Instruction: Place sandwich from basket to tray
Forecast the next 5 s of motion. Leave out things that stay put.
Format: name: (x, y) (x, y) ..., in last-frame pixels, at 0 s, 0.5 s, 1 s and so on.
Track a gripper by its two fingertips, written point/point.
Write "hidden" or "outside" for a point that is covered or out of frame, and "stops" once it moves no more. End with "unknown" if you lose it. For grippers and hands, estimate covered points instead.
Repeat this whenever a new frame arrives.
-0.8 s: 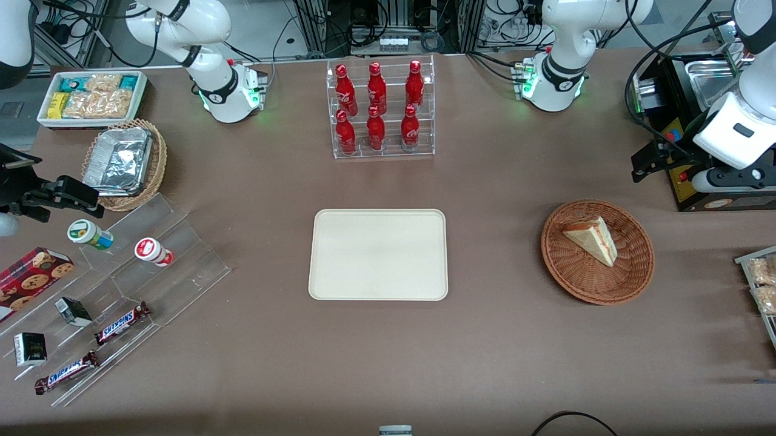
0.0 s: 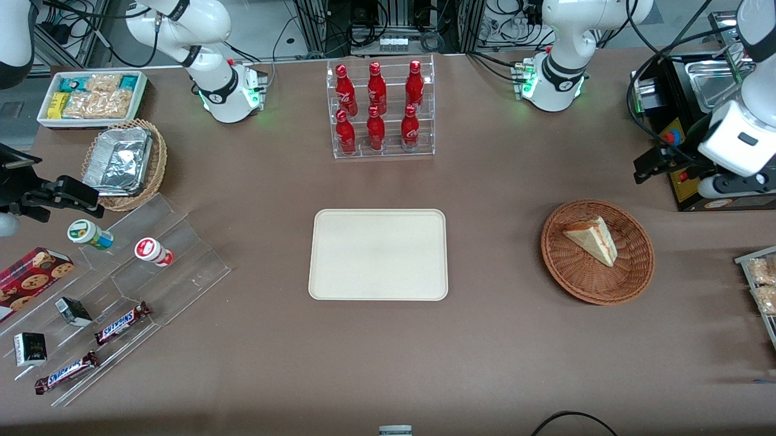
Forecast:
triangular sandwich: (593, 240) (593, 240) (593, 240) (593, 240) (593, 240) (591, 238) (588, 237) (557, 242) hidden hidden hidden
gripper: (638, 179)/(686, 175) (634, 205)/(674, 188) (624, 236)/(649, 212) (608, 250)/(625, 224) (591, 253)/(607, 227) (586, 248)/(599, 227) (589, 241)/(598, 228) (562, 248)/(576, 240) (485, 242)/(497, 238) (431, 238)/(444, 237) (417, 245)/(429, 245)

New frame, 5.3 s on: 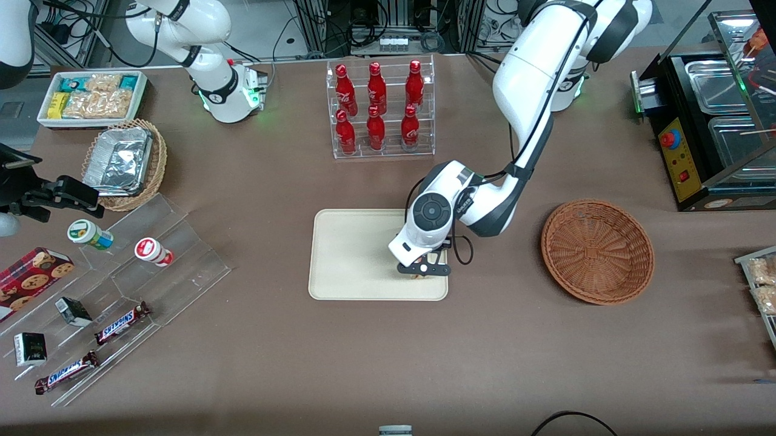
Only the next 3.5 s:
gripper: (414, 248)/(429, 249) (412, 246)/(430, 247) (406, 250)/(438, 249) (467, 247)/(504, 240) (552, 233)/(594, 225) (622, 191)/(669, 183) (630, 168)/(681, 164) (630, 166)/(680, 164)

